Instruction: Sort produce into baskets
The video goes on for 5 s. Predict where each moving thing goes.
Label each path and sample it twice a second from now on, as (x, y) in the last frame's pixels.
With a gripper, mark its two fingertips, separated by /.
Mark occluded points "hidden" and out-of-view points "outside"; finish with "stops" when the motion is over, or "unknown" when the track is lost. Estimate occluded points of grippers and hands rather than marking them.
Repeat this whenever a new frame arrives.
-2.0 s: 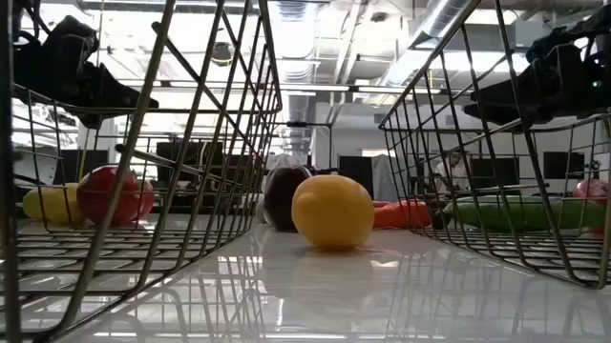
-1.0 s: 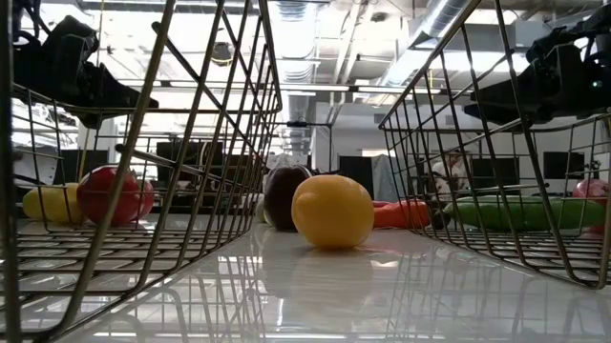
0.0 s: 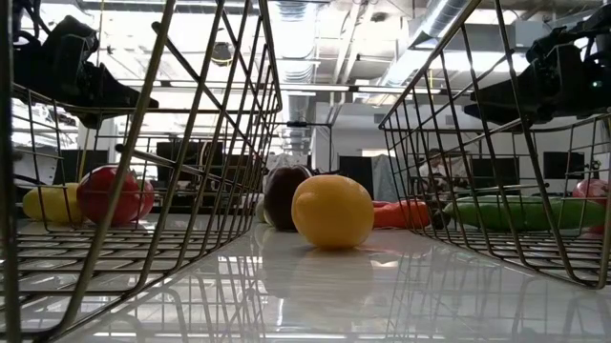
robot's left gripper: (157, 105)/(157, 105) (157, 105)/(157, 105) (157, 105)/(157, 105) (157, 105)/(157, 105) (159, 84)/(159, 84) (158, 74)/(158, 74) (157, 63)/(157, 63) (160, 52)/(160, 52) (159, 66)/(159, 66) (82, 137)/(63, 137) (76, 157)/(45, 165)
robot's right gripper: (468, 103)/(463, 116) (468, 103)/(463, 116) (468, 103)/(463, 116) (468, 103)/(463, 116) (468, 103)/(463, 116) (466, 80)/(463, 96) (472, 49)/(467, 72) (466, 54)/(466, 72) (427, 25)/(430, 46) (420, 19)/(422, 40) (421, 10)/(422, 31)

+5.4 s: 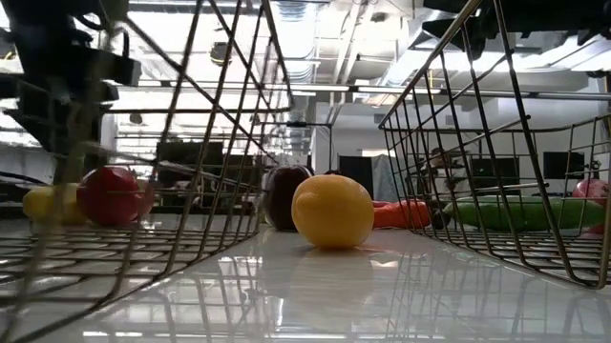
yellow lemon: (71, 203) (71, 203) (71, 203) (69, 201) (76, 166) (94, 103) (116, 28) (178, 199) (175, 206) stops
red pomegranate: (109, 195) (119, 196) (124, 196) stops
robot's left gripper: (96, 160)/(75, 169) (93, 178)/(67, 192) (88, 191)/(76, 206) (86, 189)/(85, 201) (73, 179)/(72, 189) (131, 92)/(136, 96) (135, 44)/(122, 14) (137, 79)/(115, 62) (92, 101)/(83, 101) (85, 139)/(79, 143) (94, 162)/(94, 165)
robot's right gripper: (422, 3)/(421, 27) (423, 2)/(421, 26) (423, 2)/(420, 26) outside/(421, 24) outside/(421, 22) outside/(421, 23) (424, 1)/(420, 25) (423, 1)/(420, 26) outside/(421, 23) outside/(421, 18) outside/(421, 17)

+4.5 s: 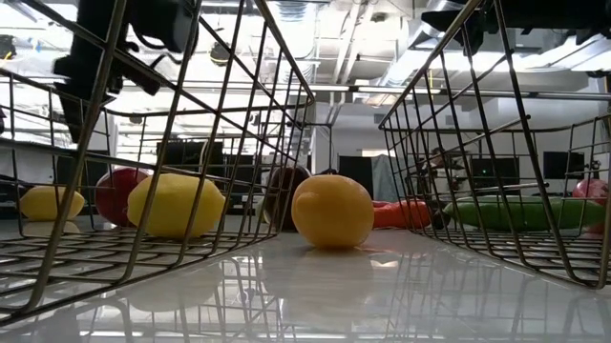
yellow lemon: (52, 204) (52, 204) (52, 204) (52, 204) (52, 204) (72, 184) (127, 118) (130, 62) (121, 101) (136, 187) (139, 204)
robot's left gripper: (85, 139)/(79, 143) (94, 162)/(94, 165) (60, 189)/(56, 189) (64, 189)/(55, 193) (51, 202)/(39, 208) (55, 199)/(48, 202) (134, 125)/(134, 125) (134, 67)/(129, 42) (117, 116)/(94, 96) (169, 73)/(153, 69) (142, 128)/(139, 132)

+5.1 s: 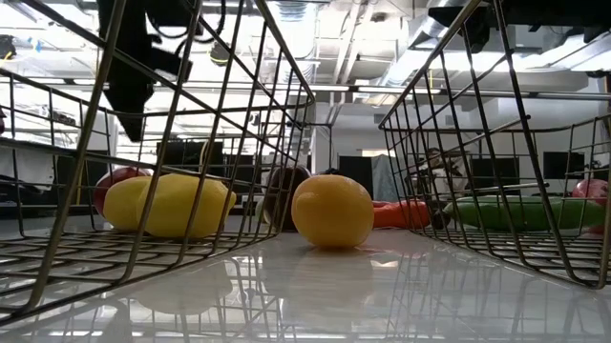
yellow lemon: (186, 206) (186, 206) (186, 206) (186, 206) (186, 206) (186, 206) (201, 205) (216, 205) (211, 206) (211, 206) (218, 206)
yellow lemon: (138, 204) (138, 204) (138, 204) (138, 204) (138, 204) (138, 204) (133, 205) hidden (108, 205) (107, 205) hidden
red tomato with green stem: hidden hidden hidden hidden (185, 140) (184, 49) (133, 120) (139, 189) (147, 191) stops
robot's left gripper: (137, 139)/(136, 143) (140, 172)/(133, 172) (137, 195)/(136, 197) (146, 193)/(147, 195) (180, 141)/(185, 140) (215, 56)/(211, 21) (177, 64)/(157, 10) (125, 99)/(108, 93) (125, 143)/(74, 152) (144, 160)/(90, 169) (151, 181)/(102, 190)

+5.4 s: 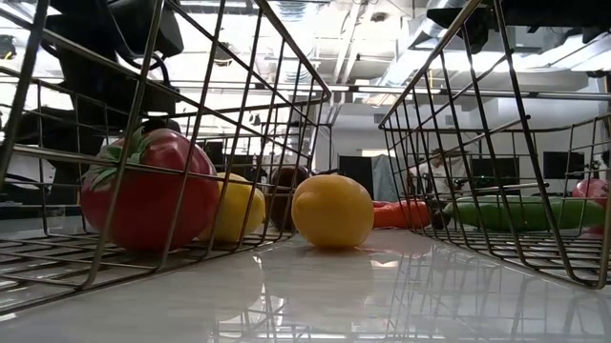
yellow lemon: (223, 207) (223, 207) (223, 207) (223, 207) (223, 207) (223, 207) (240, 206) stops
red tomato with green stem: (150, 191) (150, 191) (150, 191) (150, 191) (150, 191) (150, 191) (125, 189) (134, 190) (143, 191) (152, 192) (152, 192)
red pomegranate: hidden hidden (198, 52) (180, 26) (173, 38) (161, 118) (184, 192) stops
robot's left gripper: (155, 196)/(109, 207) (161, 158)/(130, 170) (209, 73)/(196, 67) (187, 47)/(158, 10) (192, 65)/(151, 19) (190, 98)/(152, 40) (221, 60)/(217, 34) (257, 96)/(263, 89) (247, 133)/(263, 130) (236, 147)/(249, 139) (251, 208)/(259, 206)
robot's right gripper: outside/(426, 15) outside/(426, 15) outside/(426, 16) outside/(426, 16) outside/(425, 17) outside/(425, 18) outside/(425, 18) outside/(424, 22) (401, 44)/(404, 62) (403, 31)/(404, 51) (405, 16)/(403, 38)

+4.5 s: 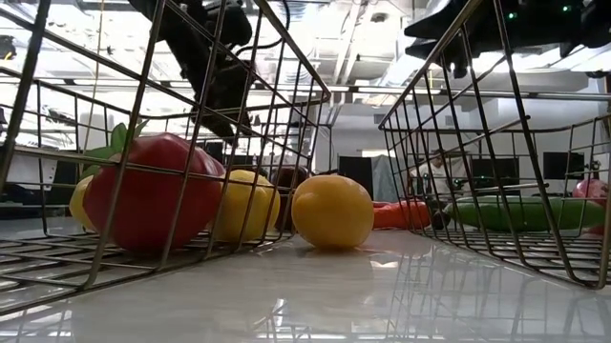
robot's left gripper: (236, 147)/(249, 139) (251, 208)/(259, 206) (271, 202)/(278, 203) (272, 204)/(274, 207) (259, 198)/(259, 201) (262, 70)/(254, 54) (225, 64)/(200, 31) (255, 35)/outside (271, 84)/(274, 63) (284, 143)/(289, 133) (284, 159)/(304, 146)
robot's right gripper: (403, 31)/(404, 51) (405, 16)/(403, 38) stops

